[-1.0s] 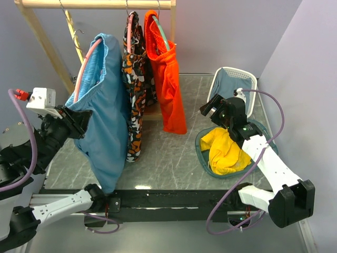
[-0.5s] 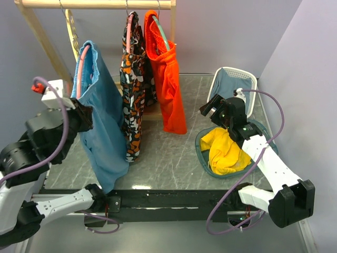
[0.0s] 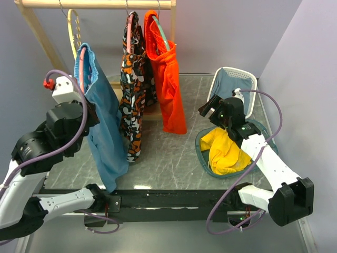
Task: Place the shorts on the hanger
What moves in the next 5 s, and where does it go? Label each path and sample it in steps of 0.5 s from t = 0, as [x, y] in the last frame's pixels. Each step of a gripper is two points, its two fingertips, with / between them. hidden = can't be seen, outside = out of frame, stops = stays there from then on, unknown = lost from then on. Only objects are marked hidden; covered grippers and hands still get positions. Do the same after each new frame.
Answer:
light blue shorts: [102, 116] [106, 119] [112, 109] [107, 93] [107, 89] [107, 86] [107, 80] [112, 77] [114, 77] stops
pink hanger: [85, 75] [91, 79] [105, 65] [94, 48] [95, 45] [95, 41] [94, 34] [102, 34] [106, 33] stops
robot's left gripper: [90, 105]/[94, 105] [98, 106]/[102, 105] [112, 88]/[115, 87] [94, 72]/[98, 72] [95, 69]/[98, 68] [95, 67]/[98, 67] [95, 61]/[99, 61] [102, 58]/[106, 58] [84, 58]/[106, 53] [128, 83]/[152, 84] [149, 141]/[168, 145]
robot's right gripper: [200, 109]/[213, 118] [199, 111]/[213, 120] [199, 112]/[213, 121] [199, 113]/[213, 121] [196, 113]/[210, 120] [195, 113]/[210, 121] [194, 114]/[209, 121] [193, 114]/[207, 121] [192, 114]/[207, 121] [196, 114]/[210, 120] [204, 134]/[217, 141]

